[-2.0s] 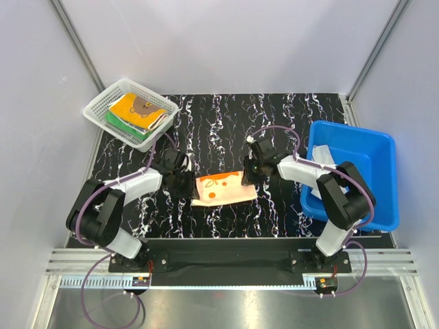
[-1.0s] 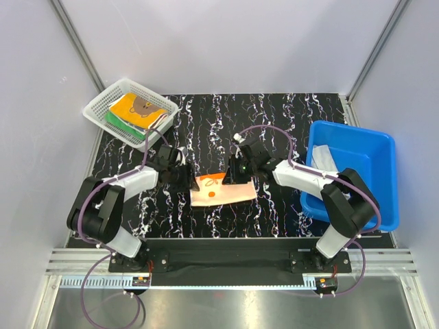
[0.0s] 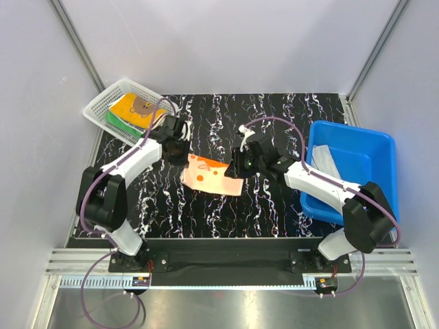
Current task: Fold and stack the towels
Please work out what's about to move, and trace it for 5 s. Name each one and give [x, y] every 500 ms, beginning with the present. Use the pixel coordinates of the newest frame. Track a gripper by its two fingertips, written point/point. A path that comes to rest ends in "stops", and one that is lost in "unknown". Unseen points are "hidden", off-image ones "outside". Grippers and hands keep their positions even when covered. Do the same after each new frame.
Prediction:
peach towel with orange dots: [212, 175] [185, 149] [161, 124] [146, 111] [141, 110] stops
light grey towel: [330, 177] [330, 177] [330, 177] [330, 177] [330, 177] [330, 177] [330, 177] [330, 175] [337, 139] [265, 112] [225, 178]
robot's left gripper: [187, 166]/[187, 166] [165, 131]/[165, 131] [136, 105]/[136, 105] [121, 92]/[121, 92] [109, 93]/[126, 96] [129, 99]/[153, 99] [181, 142]/[198, 144] [193, 147]/[207, 149] [188, 134]/[201, 133] [179, 128]/[195, 126] [177, 166]/[193, 165]
robot's right gripper: [226, 174]/[229, 174] [228, 170]/[231, 169] [227, 163]/[231, 162] [230, 158]/[233, 157] [230, 160]/[234, 159] [233, 144]/[253, 144] [321, 136]/[338, 147] [327, 171]/[333, 175] [342, 140]/[342, 140] [279, 77]/[279, 77] [244, 168]/[252, 168]

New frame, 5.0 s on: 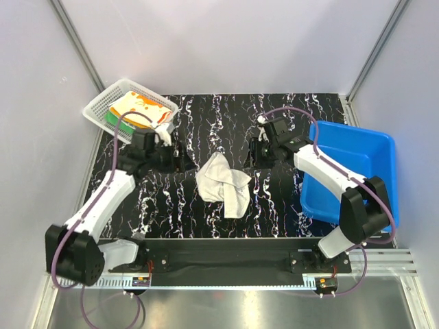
light grey towel: [224, 185] [224, 185] [224, 185] [225, 185] [225, 185] [227, 186] [238, 185] [239, 162] [242, 146] [244, 169] [246, 179]
robot's left gripper: [179, 167]/[195, 166] [202, 175]/[210, 174] [204, 173]/[213, 172] [209, 174]/[209, 174] [209, 174]/[209, 174] [209, 174]/[209, 174] [206, 155]/[206, 155] [208, 108]/[208, 108] [205, 121]/[205, 121] [219, 150]/[219, 150] [205, 117]/[205, 117]
robot's right gripper: [245, 167]/[252, 168] [248, 172]/[255, 172] [245, 174]/[251, 175] [245, 173]/[251, 175] [249, 179]/[255, 181] [252, 180]/[252, 180] [271, 163]/[271, 163] [278, 114]/[278, 114] [285, 124]/[285, 124] [300, 155]/[300, 155] [284, 122]/[284, 122]

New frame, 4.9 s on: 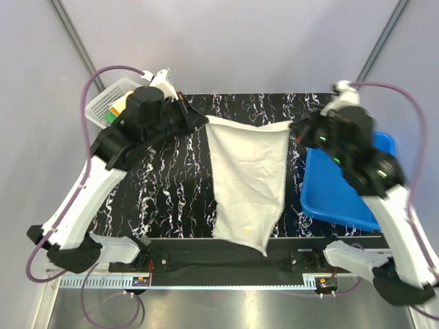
light grey towel: [248, 182] [237, 158] [234, 164] [235, 176] [235, 180] [235, 182] stops
robot's left gripper: [207, 119]/[207, 119] [210, 105]/[210, 105] [205, 139]/[205, 139] [205, 188]/[205, 188] [206, 180]/[206, 180] [204, 204]/[204, 204] [200, 206]/[203, 205] [207, 204]/[210, 203] [204, 192]/[212, 192] [197, 150]/[206, 153] [202, 154]/[209, 158]
robot's right gripper: [291, 124]/[291, 124] [270, 108]/[270, 108] [266, 144]/[266, 144] [266, 183]/[266, 183] [268, 181]/[268, 181] [268, 202]/[268, 202] [268, 201]/[271, 202] [266, 202]/[267, 202] [264, 195]/[269, 197] [257, 152]/[268, 151] [258, 154]/[263, 153]

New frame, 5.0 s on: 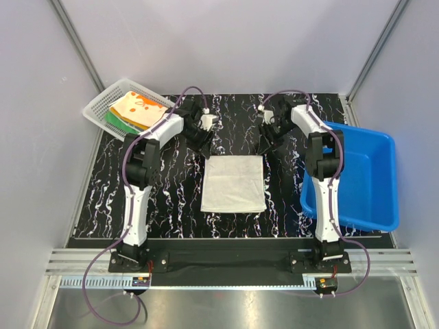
light grey towel: [234, 184] [234, 184] [235, 181] [234, 174] [234, 167] [234, 166] [234, 170] [235, 173] stops
robot's left gripper: [202, 154]/[209, 158] [207, 156]/[208, 157] [207, 155]/[207, 155] [204, 134]/[204, 134] [202, 143]/[202, 143] [206, 149]/[206, 149] [206, 161]/[206, 161] [206, 173]/[206, 173] [203, 174]/[207, 178] [211, 181]/[216, 183] [210, 168]/[217, 171]
robot's right gripper: [258, 154]/[263, 153] [258, 158]/[261, 157] [260, 153]/[260, 153] [262, 136]/[262, 136] [260, 139]/[260, 139] [265, 145]/[265, 145] [266, 154]/[266, 154] [265, 166]/[265, 166] [263, 171]/[268, 168] [257, 175]/[258, 175] [257, 171]/[258, 171]

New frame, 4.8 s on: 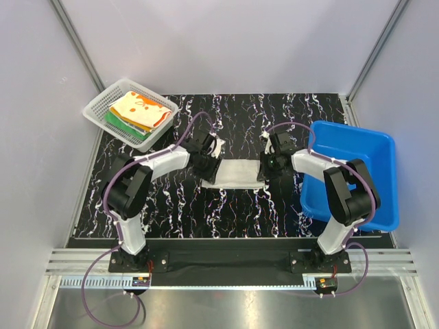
light grey towel: [233, 174] [230, 172] [228, 170] [228, 170] [227, 169] [226, 169] [226, 169] [228, 169] [224, 168] [197, 154] [173, 142]
robot's left gripper: [208, 179]/[214, 181] [207, 167]/[214, 169] [200, 159]/[209, 161] [199, 184]/[207, 185] [196, 169]/[206, 169] [190, 172]/[200, 171] [195, 171]/[204, 170] [201, 170]/[205, 170] [202, 169]/[202, 169] [178, 152]/[178, 152] [157, 130]/[157, 130]
robot's right gripper: [258, 179]/[259, 179] [257, 166]/[258, 166] [257, 161]/[258, 161] [253, 182]/[253, 182] [250, 178]/[251, 178] [249, 182]/[249, 182] [249, 180]/[250, 180] [248, 172]/[250, 172] [243, 166]/[260, 167] [244, 163]/[262, 163] [243, 163]/[260, 162]

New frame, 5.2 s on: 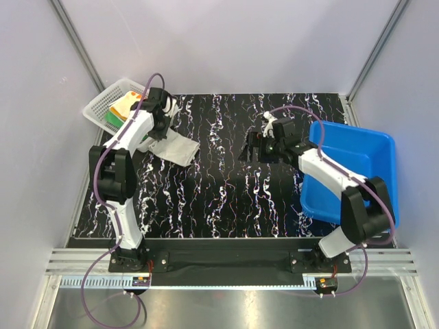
light grey towel: [172, 146] [172, 146] [172, 146] [176, 149] [186, 156] [201, 167] [202, 167] [203, 168] [209, 173] [199, 166] [178, 145]
robot's left gripper: [158, 139]/[158, 139] [159, 138]/[159, 138] [159, 138]/[159, 138] [159, 139]/[159, 139] [164, 145]/[165, 145] [171, 162]/[177, 163] [175, 156]/[183, 157] [181, 157]/[188, 157] [192, 163]/[192, 163] [182, 157]/[182, 157] [160, 123]/[160, 123]
robot's right gripper: [239, 159]/[256, 159] [202, 142]/[219, 147] [189, 145]/[203, 152] [197, 153]/[197, 153] [216, 164]/[216, 164] [231, 174]/[233, 174] [234, 173]/[237, 174] [234, 166]/[237, 167] stops

